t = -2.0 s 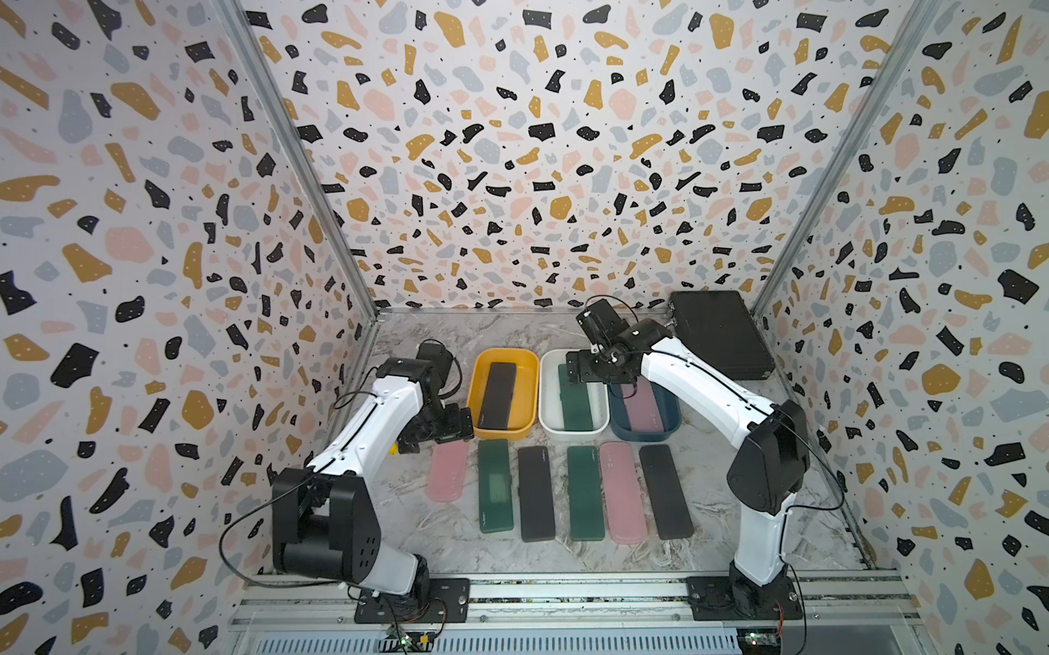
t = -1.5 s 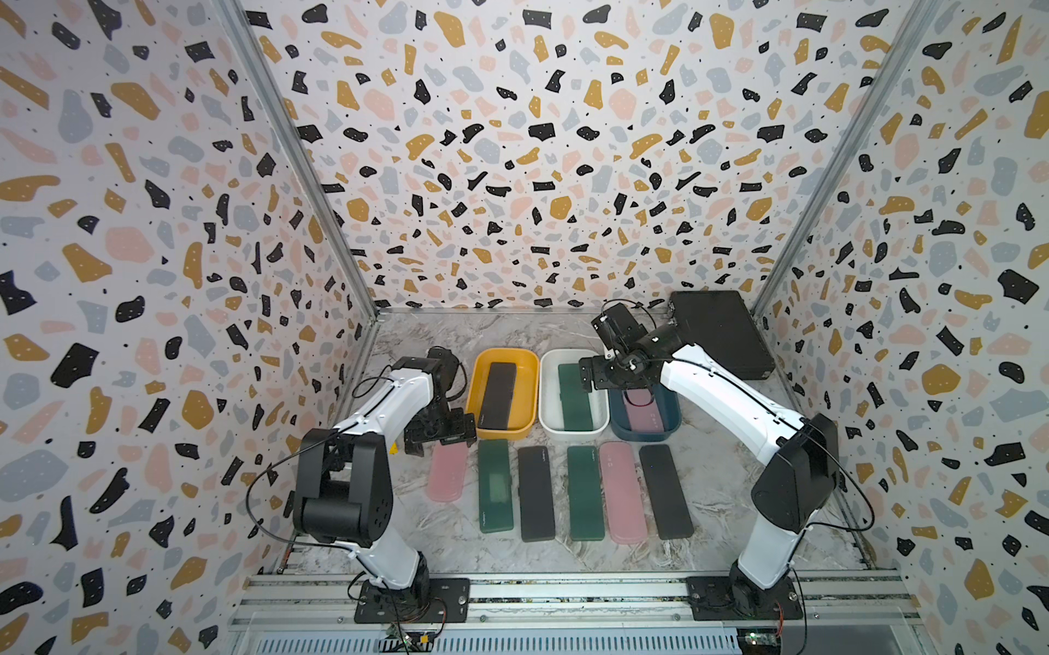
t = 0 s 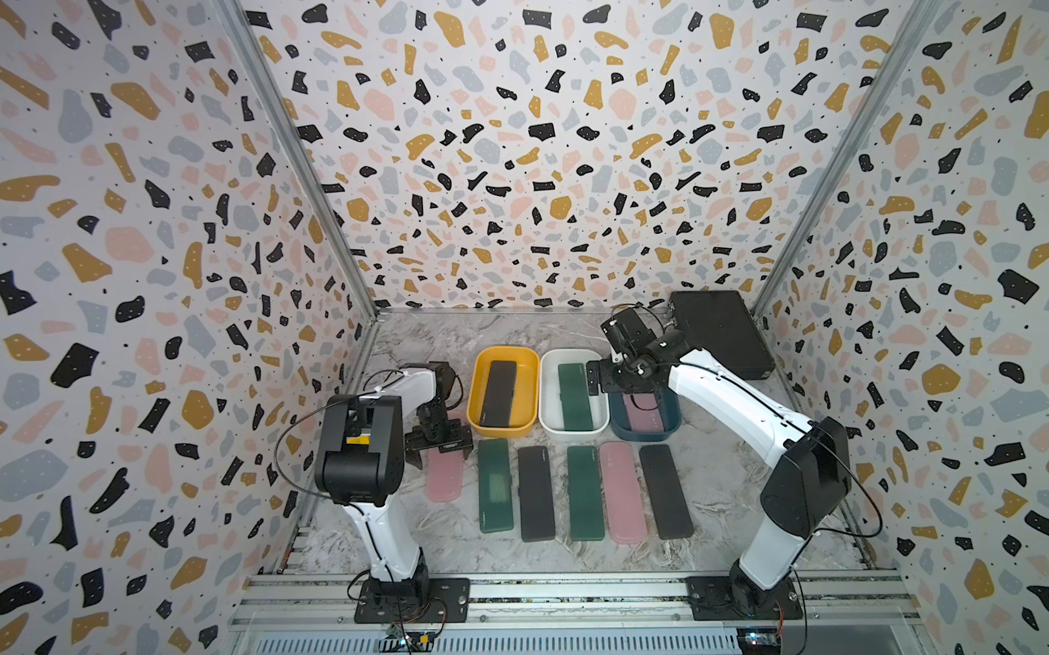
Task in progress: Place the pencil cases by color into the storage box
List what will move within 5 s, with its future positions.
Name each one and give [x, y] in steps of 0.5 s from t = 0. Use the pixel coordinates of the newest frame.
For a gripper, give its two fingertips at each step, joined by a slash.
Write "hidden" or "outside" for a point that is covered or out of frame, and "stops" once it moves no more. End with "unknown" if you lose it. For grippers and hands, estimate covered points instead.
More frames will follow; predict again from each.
pink pencil case: [446, 458] [443, 458] [439, 455] [431, 438] [451, 414] [490, 392] [524, 373] [537, 372] [544, 372] stops
left gripper: [415, 460]/[467, 452] [418, 460]/[461, 452] [415, 457]/[459, 449] [403, 445]/[452, 434] [423, 425]/[473, 414] [463, 405]/[512, 396] [498, 390]/[546, 382] [508, 387]/[555, 379] [515, 388]/[563, 377] [515, 388]/[564, 375] [502, 388]/[562, 367]
right gripper: [593, 386]/[651, 386] [593, 385]/[651, 386] [593, 385]/[652, 386] [608, 385]/[664, 387] [613, 391]/[656, 395] [591, 401]/[618, 408] [570, 408]/[587, 418] [554, 406]/[570, 418] [548, 402]/[562, 414] stops

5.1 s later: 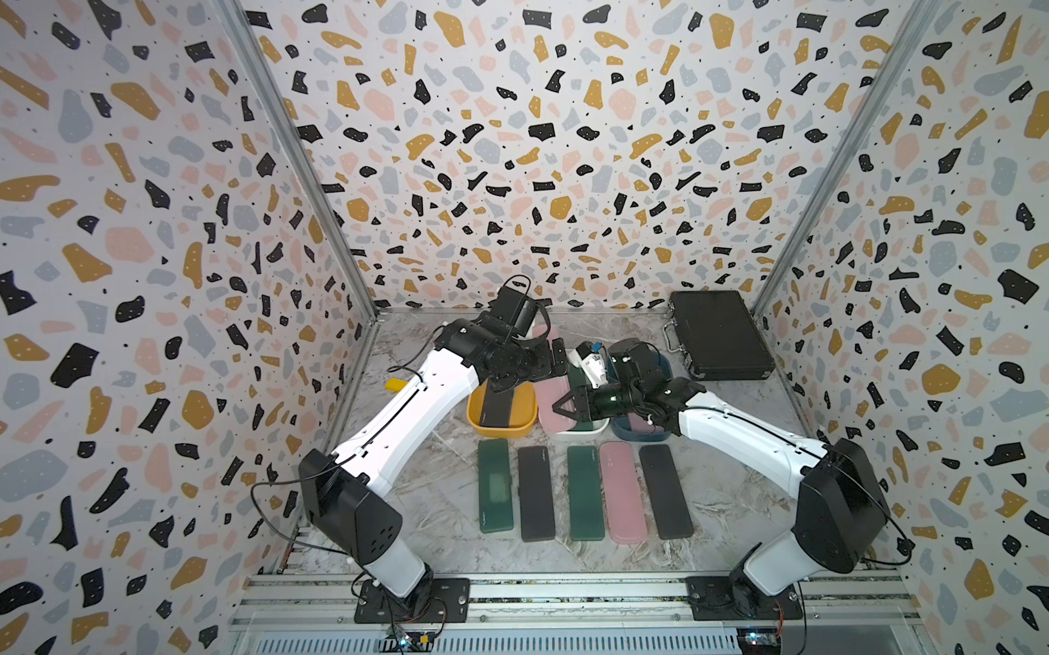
pink pencil case: [551, 375] [597, 372] [631, 370] [629, 379] [628, 385] stops
left gripper: [498, 388]/[562, 365] [479, 395]/[544, 375] [472, 401]/[538, 383] [472, 401]/[538, 385] [472, 401]/[538, 385] [470, 407]/[535, 393] [468, 413]/[532, 402] [462, 422]/[526, 413] [457, 435]/[521, 428] [454, 449]/[518, 441] [456, 458]/[518, 447]
right gripper: [552, 406]/[561, 413] [598, 396]/[605, 403] [628, 391]/[634, 398] [627, 399]/[634, 404] [626, 403]/[633, 408] [624, 404]/[633, 409] [623, 405]/[633, 410] [631, 404]/[646, 410] [651, 416]/[668, 422] [670, 444]/[695, 450] [667, 471]/[709, 477]

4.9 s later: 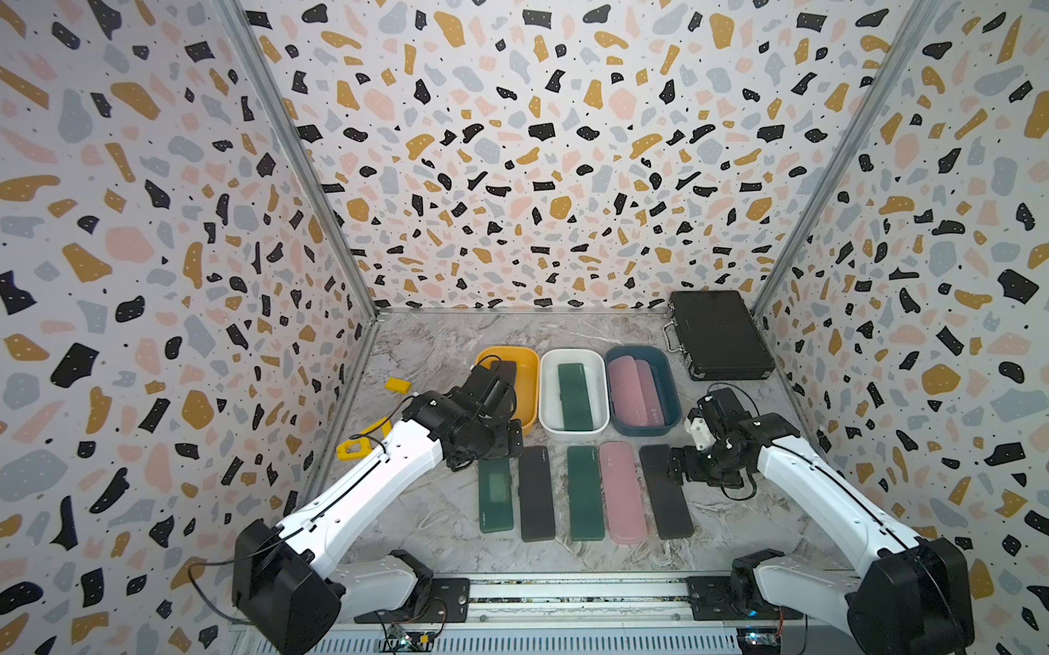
black pencil case: [665, 491] [665, 491] [665, 491] [665, 491] [667, 491] [672, 490] [673, 467] [635, 430] [583, 400] [536, 380] [517, 375]
left gripper: [456, 458]/[518, 447] [457, 458]/[520, 445] [457, 458]/[520, 445] [457, 458]/[520, 445] [457, 458]/[520, 445] [456, 458]/[520, 445] [453, 458]/[517, 444] [439, 456]/[502, 436] [424, 460]/[490, 431] [417, 466]/[482, 431] [415, 470]/[480, 432]
right gripper: [670, 470]/[708, 477] [659, 475]/[710, 478] [650, 480]/[701, 478] [648, 480]/[695, 478] [649, 481]/[690, 478] [654, 480]/[695, 475] [655, 459]/[697, 453] [621, 425]/[663, 418] [570, 395]/[611, 390] [523, 375]/[561, 371] [506, 372]/[540, 369]

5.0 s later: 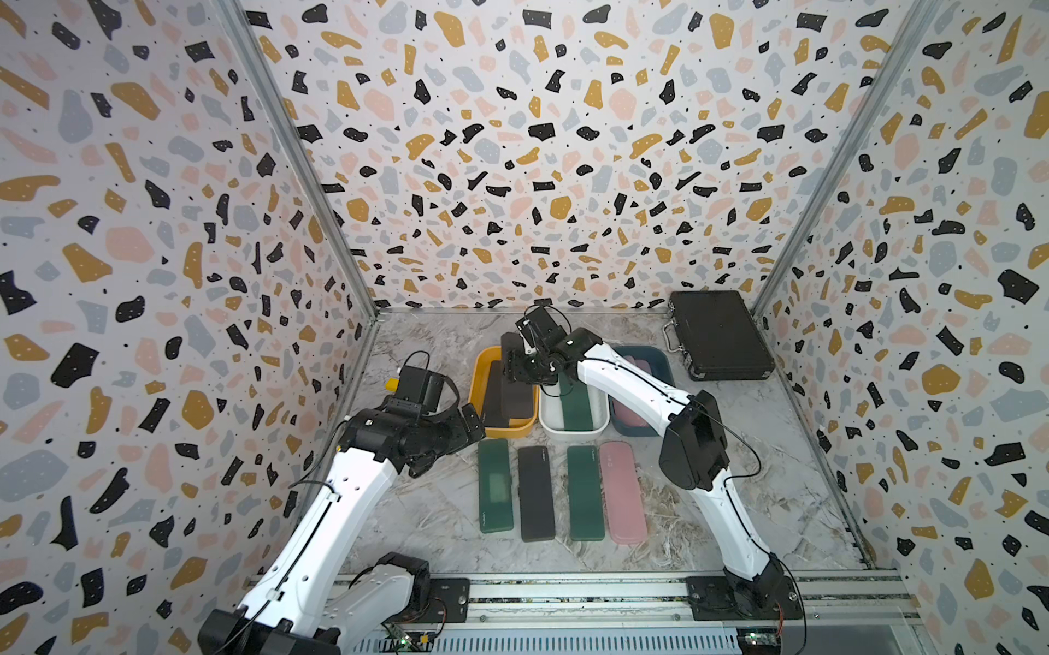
left gripper: [415, 470]/[480, 432] [415, 470]/[480, 432] [415, 470]/[480, 434] [415, 470]/[480, 434] [415, 470]/[480, 434] [415, 470]/[480, 436] [416, 472]/[481, 438] [424, 472]/[486, 447] [444, 477]/[505, 462] [454, 477]/[513, 463] [461, 475]/[518, 465]
right gripper: [505, 372]/[539, 368] [500, 375]/[533, 373] [500, 380]/[531, 380] [498, 383]/[528, 386] [498, 383]/[529, 386] [495, 383]/[533, 386] [500, 380]/[541, 381] [529, 359]/[578, 356] [577, 373]/[631, 373] [590, 383]/[644, 382] [593, 388]/[649, 385]

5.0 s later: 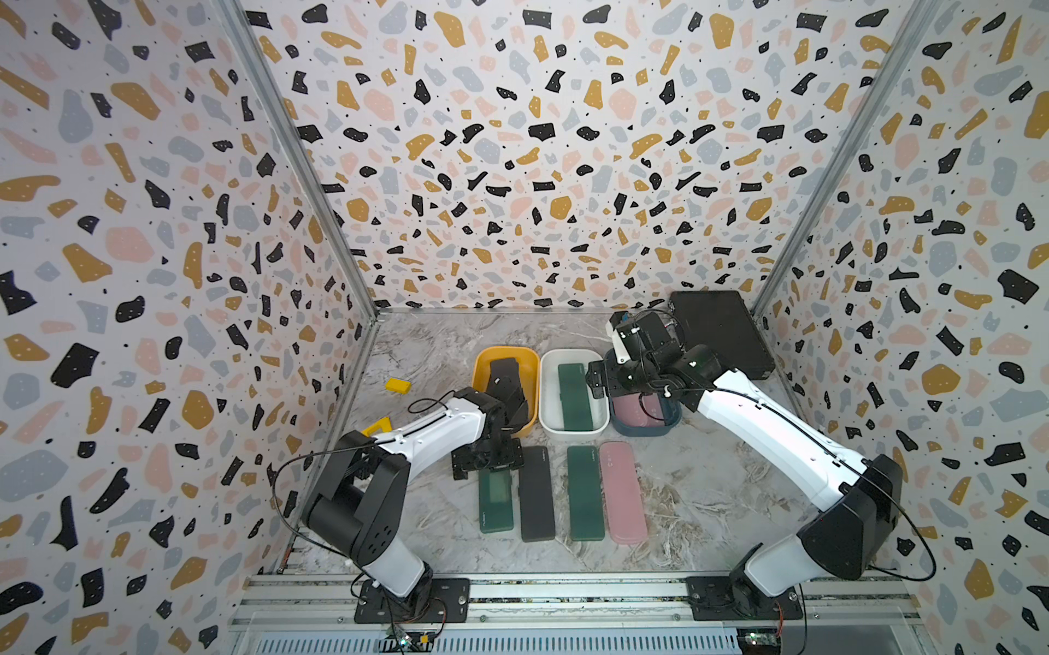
green pencil case: [495, 485] [495, 485] [492, 485] [488, 485] [494, 459] [519, 416] [556, 381] [562, 382] [564, 385] stops
left gripper: [461, 475]/[518, 465] [463, 475]/[518, 465] [469, 474]/[515, 465] [463, 475]/[511, 465] [468, 450]/[518, 442] [494, 408]/[543, 404] [532, 375]/[578, 372] [541, 373]/[585, 372] [546, 377]/[588, 377] stops
right gripper: [593, 388]/[649, 385] [593, 388]/[649, 385] [594, 388]/[650, 385] [598, 388]/[654, 385] [612, 389]/[667, 388] [625, 391]/[675, 393] [640, 396]/[683, 398] [644, 401]/[685, 403] stops

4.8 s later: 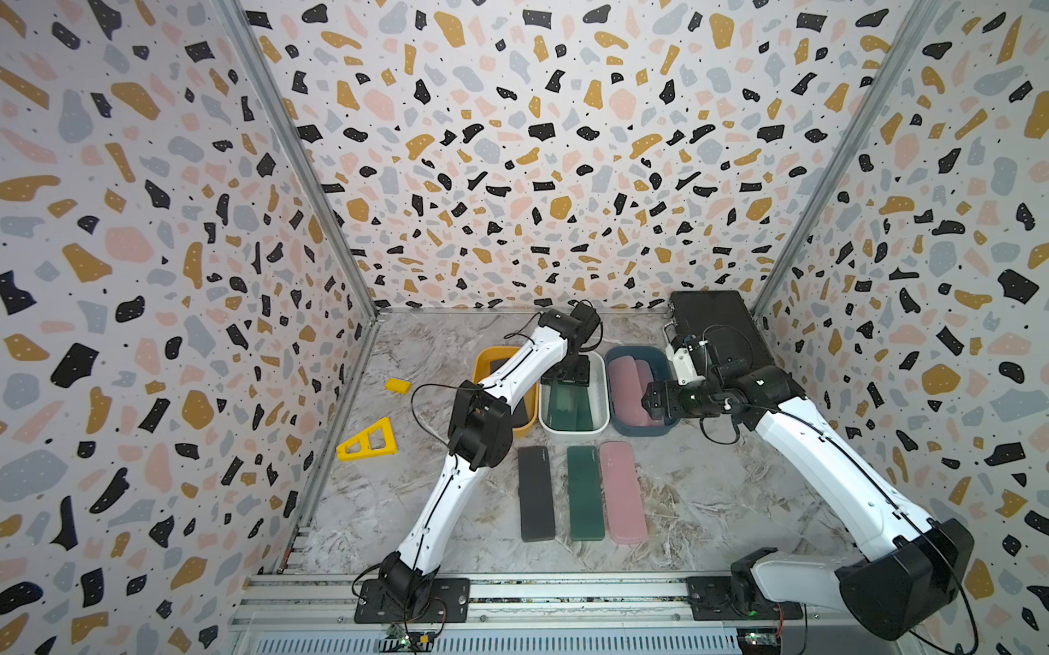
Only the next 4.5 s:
left gripper: [546, 383]/[588, 383] [546, 383]/[588, 383] [544, 384]/[589, 385] [542, 385]/[590, 386] [535, 370]/[585, 370] [514, 364]/[566, 363] [486, 399]/[542, 396] [462, 438]/[523, 431] [455, 452]/[517, 442] [453, 455]/[515, 445]
right gripper: [646, 403]/[687, 404] [647, 404]/[688, 404] [649, 404]/[689, 406] [649, 406]/[690, 408] [654, 418]/[694, 420] [654, 442]/[697, 442] [643, 464]/[690, 461] [626, 480]/[676, 474] [610, 486]/[662, 478] [605, 486]/[656, 478]

